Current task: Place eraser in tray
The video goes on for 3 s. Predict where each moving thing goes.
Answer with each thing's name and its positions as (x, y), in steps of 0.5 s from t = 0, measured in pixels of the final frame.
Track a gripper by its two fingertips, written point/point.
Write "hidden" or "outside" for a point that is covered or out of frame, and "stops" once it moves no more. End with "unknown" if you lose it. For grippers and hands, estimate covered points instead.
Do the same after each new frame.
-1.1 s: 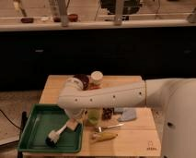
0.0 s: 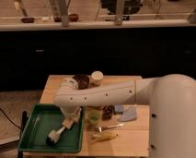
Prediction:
wooden block eraser: (68, 123) (67, 122) (65, 124) (62, 128) stops
robot's right gripper: (72, 121)/(70, 120) (71, 120)/(69, 119) (69, 122)/(67, 121) (64, 125)/(63, 125) (63, 126)/(61, 126) (65, 127)/(59, 126) (73, 127)/(53, 124)

